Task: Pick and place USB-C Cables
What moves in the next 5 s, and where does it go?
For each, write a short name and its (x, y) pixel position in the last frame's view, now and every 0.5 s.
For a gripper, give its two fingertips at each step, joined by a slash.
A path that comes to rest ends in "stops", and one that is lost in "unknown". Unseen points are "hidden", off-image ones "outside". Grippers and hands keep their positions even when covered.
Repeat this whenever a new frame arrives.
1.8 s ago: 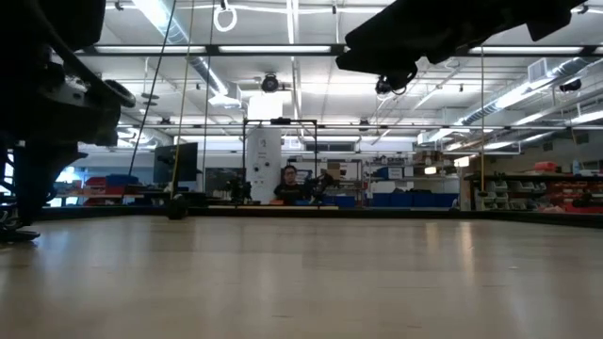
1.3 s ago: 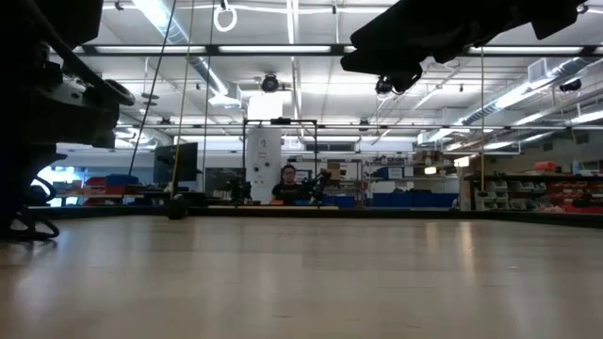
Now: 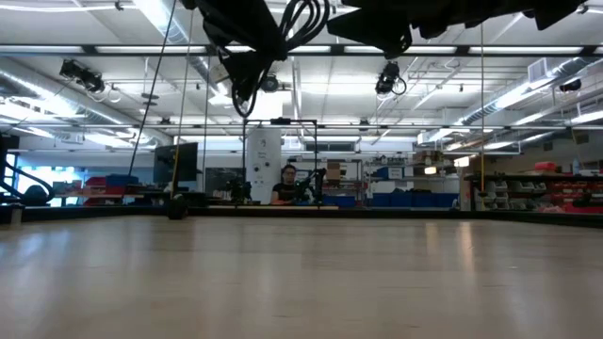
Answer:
black coiled cable with white tag: (273, 49) (285, 45) (297, 47) (320, 58) (388, 77) hidden hidden hidden hidden hidden hidden
robot's left gripper: (282, 57)/(282, 54) (316, 32)/(317, 28) (319, 38)/(320, 34) (289, 62)/(291, 51) (243, 73)/(243, 66) (248, 68)/(251, 64) (242, 59)/(243, 56) stops
robot's right gripper: outside/(329, 26) outside/(324, 6) outside/(330, 8) (340, 35)/(340, 36) (428, 39)/(428, 40) outside outside outside outside outside outside

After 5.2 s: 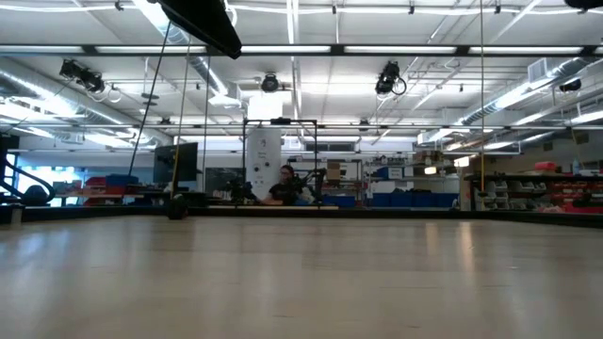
black coiled cable with red strap: (177, 209) (177, 209) (177, 209) (177, 209) (177, 209) (177, 209) (181, 208) (214, 157) (254, 93) (282, 43) (300, 17)
robot's left gripper: (240, 57)/(240, 53) (226, 64)/(228, 67) (198, 116)/(201, 121) (183, 143)/(180, 146) (177, 148)/(163, 149) (193, 174)/(173, 178) (199, 201)/(174, 202) (175, 202)/(173, 202) (236, 130)/(235, 130) (290, 16)/(290, 15) outside
robot's right gripper: outside (591, 72)/(558, 79) (371, 92)/(372, 87) (364, 142)/(367, 134) (339, 124)/(343, 120) (338, 124)/(341, 121) (352, 148)/(353, 144) (348, 151)/(350, 147) (338, 149)/(343, 146) (319, 96)/(325, 97) (318, 16)/(331, 30)

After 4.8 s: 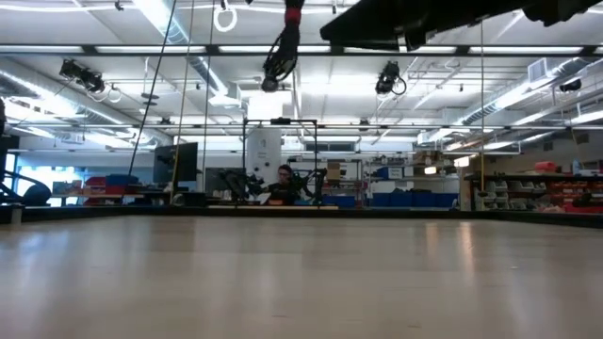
black coiled cable with red strap: (288, 24) (317, 5) (331, 4) (347, 20) (433, 17) (597, 47) hidden hidden hidden hidden hidden
robot's left gripper: outside outside outside (253, 28)/(253, 25) (219, 36)/(216, 34) (235, 12)/(233, 7) outside (252, 13)/(251, 18) stops
robot's right gripper: (323, 35)/(331, 40) outside outside/(316, 4) (318, 31)/(320, 33) (404, 70)/(401, 73) outside outside outside outside outside outside

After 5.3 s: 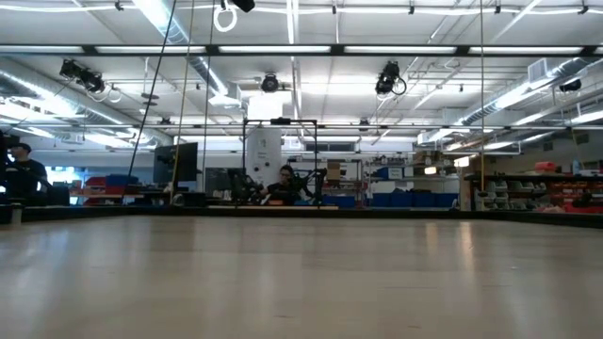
black coiled cable with white tag: hidden hidden hidden hidden hidden hidden (556, 224) (496, 220) (390, 215) (322, 212) (305, 210)
black coiled cable with red strap: hidden hidden hidden hidden hidden hidden (523, 204) (461, 203) (361, 200) (301, 199) (288, 199)
translucent teal plastic bin: hidden hidden hidden hidden hidden (600, 193) (563, 199) (481, 202) (377, 201) (311, 200) (295, 201)
robot's left gripper: (251, 12)/(252, 14) (251, 13)/(251, 15) (251, 12)/(252, 14) (251, 13)/(251, 15) (251, 12)/(251, 14) (248, 14)/(248, 16) (192, 17)/(182, 22) (189, 14)/(180, 18) (182, 11)/(176, 10) outside outside
robot's right gripper: outside outside outside outside outside outside (579, 200)/(579, 200) (429, 182)/(429, 182) (350, 184)/(350, 184) (298, 192)/(298, 192) (296, 191)/(296, 191)

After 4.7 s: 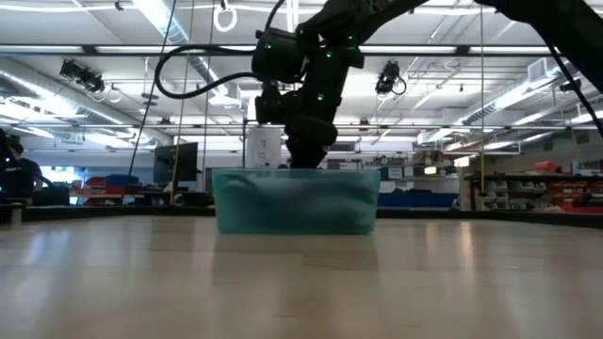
robot's left gripper: outside outside outside outside outside outside outside outside outside (267, 134)/(266, 143) (326, 80)/(324, 79)
robot's right gripper: (291, 190)/(291, 190) (295, 191)/(295, 191) (292, 190)/(292, 190) (292, 190)/(292, 190) (290, 192)/(291, 191) (290, 191)/(291, 190) (290, 140)/(292, 142) (295, 82)/(294, 88) (282, 93)/(281, 100) (372, 157)/(372, 156) (375, 104)/(376, 107)

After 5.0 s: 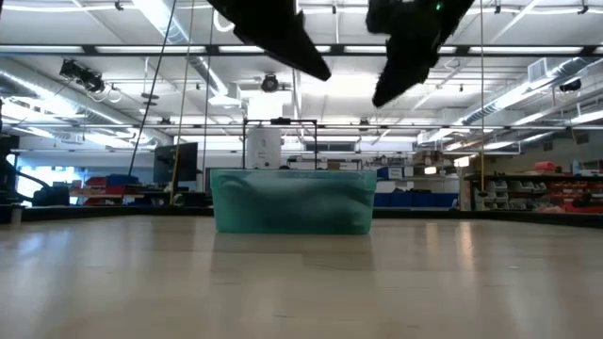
robot's left gripper: (326, 80)/(324, 79) (334, 59)/(334, 54) (247, 13)/(247, 12) (210, 27)/(210, 27) (178, 49)/(178, 49) (173, 50)/(173, 50) (164, 46)/(163, 45) (163, 51)/(163, 50) stops
robot's right gripper: (375, 104)/(376, 107) (384, 63)/(384, 68) (408, 50)/(408, 55) (439, 33)/(435, 42) (465, 56)/(459, 65) (474, 61)/(467, 69) (491, 38)/(482, 47) (487, 57)/(479, 66) (476, 79)/(471, 86) (472, 84)/(472, 85) (469, 104)/(469, 104)

